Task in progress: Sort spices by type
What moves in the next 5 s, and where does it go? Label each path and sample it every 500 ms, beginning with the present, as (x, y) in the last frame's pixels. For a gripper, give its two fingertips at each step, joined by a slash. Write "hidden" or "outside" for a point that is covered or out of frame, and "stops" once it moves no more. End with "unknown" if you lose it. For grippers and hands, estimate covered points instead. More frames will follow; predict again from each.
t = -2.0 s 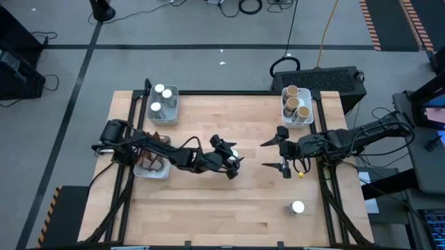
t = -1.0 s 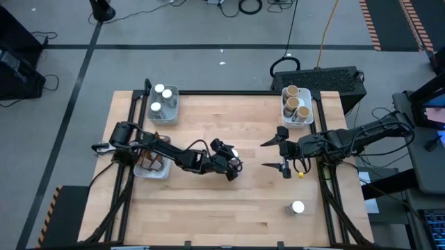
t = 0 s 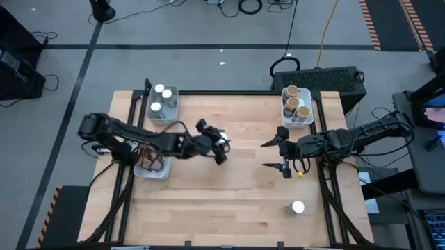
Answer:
white-capped spice jar: (222, 142) (191, 111) (170, 97) stops
robot's left gripper: (226, 131)/(232, 139) (190, 101)/(197, 107) (168, 92)/(176, 95) (163, 96)/(171, 98) (162, 90)/(170, 92) (166, 91)/(174, 92) (164, 91)/(176, 93) (170, 79)/(182, 82) (213, 123)/(216, 138) (238, 165)/(239, 184) (244, 172)/(245, 190)
robot's right gripper: (262, 164)/(261, 147) (262, 164)/(262, 148) (264, 169)/(262, 152) (261, 171)/(260, 154) (260, 171)/(258, 155) (260, 171)/(259, 155) (260, 171)/(259, 155) (260, 171)/(259, 155) (265, 186)/(261, 170) (289, 229)/(283, 219) (305, 240)/(305, 236)

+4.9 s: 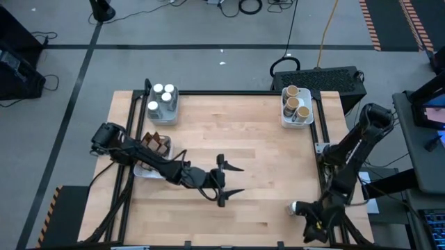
white-capped spice jar: (295, 208) (295, 208) (281, 199) (266, 182) (251, 164) (243, 151) (243, 147) (243, 147) (242, 145) (235, 134) (204, 113)
robot's left gripper: (244, 171)/(245, 189) (244, 175)/(244, 193) (244, 173)/(244, 192) (244, 170)/(245, 189) (240, 153)/(244, 168) (240, 136)/(245, 151) (241, 131)/(248, 144) (243, 134)/(251, 146) (243, 134)/(249, 144) (242, 129)/(247, 137) (206, 103)/(213, 110)
robot's right gripper: (305, 246)/(304, 240) (296, 227)/(296, 227) (283, 210)/(283, 210) (263, 191)/(263, 191) (249, 175)/(249, 175) (242, 156)/(242, 156) (245, 157)/(245, 157) (245, 159)/(245, 159) (246, 159)/(246, 159) stops

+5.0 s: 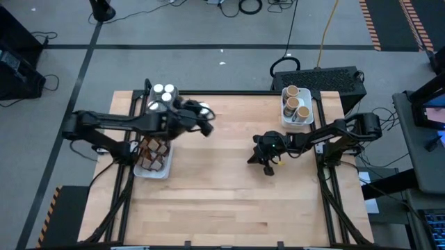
white-capped spice jar: (204, 113) (174, 104) (169, 106) (167, 109) stops
robot's left gripper: (206, 103)/(213, 110) (169, 95)/(178, 99) (162, 96)/(171, 98) (162, 99)/(171, 101) (162, 103)/(171, 104) (164, 105)/(172, 106) (163, 104)/(173, 106) (163, 94)/(176, 98) (194, 106)/(201, 116) (210, 135)/(213, 148) (195, 136)/(197, 145)
robot's right gripper: (247, 162)/(247, 162) (246, 165)/(246, 165) (246, 164)/(246, 164) (246, 164)/(246, 164) (245, 164)/(245, 164) (245, 164)/(245, 164) (245, 164)/(245, 164) (245, 164)/(245, 164) (244, 159)/(244, 159) (249, 146)/(249, 146) (251, 147)/(251, 147)

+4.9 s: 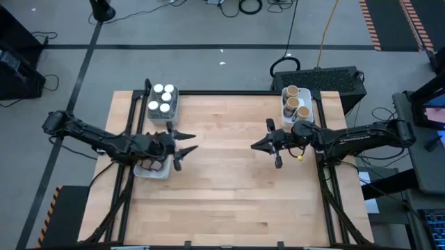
robot's left gripper: (198, 136)/(200, 146) (179, 131)/(181, 135) (174, 134)/(175, 135) stops
robot's right gripper: (251, 147)/(251, 147) (252, 145)/(252, 145) (257, 145)/(257, 145) (265, 140)/(265, 140) (265, 143)/(265, 143) (265, 143)/(265, 143) (265, 143)/(265, 143) (265, 144)/(265, 144) (277, 159)/(277, 159) stops

